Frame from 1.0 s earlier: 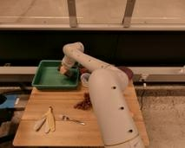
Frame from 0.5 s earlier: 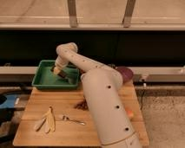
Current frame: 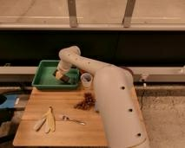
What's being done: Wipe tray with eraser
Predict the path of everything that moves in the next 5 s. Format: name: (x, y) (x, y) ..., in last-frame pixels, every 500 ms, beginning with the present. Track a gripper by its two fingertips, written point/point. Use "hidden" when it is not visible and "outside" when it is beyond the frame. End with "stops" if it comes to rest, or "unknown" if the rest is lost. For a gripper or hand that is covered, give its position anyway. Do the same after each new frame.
black eraser: (61, 77) (69, 74) (65, 71) (58, 73) (61, 77) (64, 75) (58, 75) (53, 75) (61, 77) (62, 74) (58, 73)
robot's right gripper: (60, 74)/(61, 73) (68, 72)/(69, 71) (65, 68)/(66, 67) (57, 71)/(57, 70) (59, 75)/(60, 74) (63, 73)/(63, 72) (57, 70)/(58, 70) (52, 73)/(53, 73) (60, 75)/(60, 74) (61, 71)/(62, 71) (57, 70)/(57, 70)

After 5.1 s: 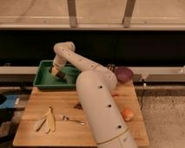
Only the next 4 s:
black eraser: (57, 73) (56, 77) (62, 77) (61, 74) (61, 76) (61, 78) (59, 77) (58, 76) (57, 76)
robot's right gripper: (55, 71)/(56, 70) (54, 75)/(55, 75) (62, 75)/(62, 74) (60, 72)/(60, 71) (55, 74)/(55, 73) (58, 76)/(58, 76) (64, 72)/(65, 71) (60, 69)/(60, 69) (55, 76)/(55, 75)

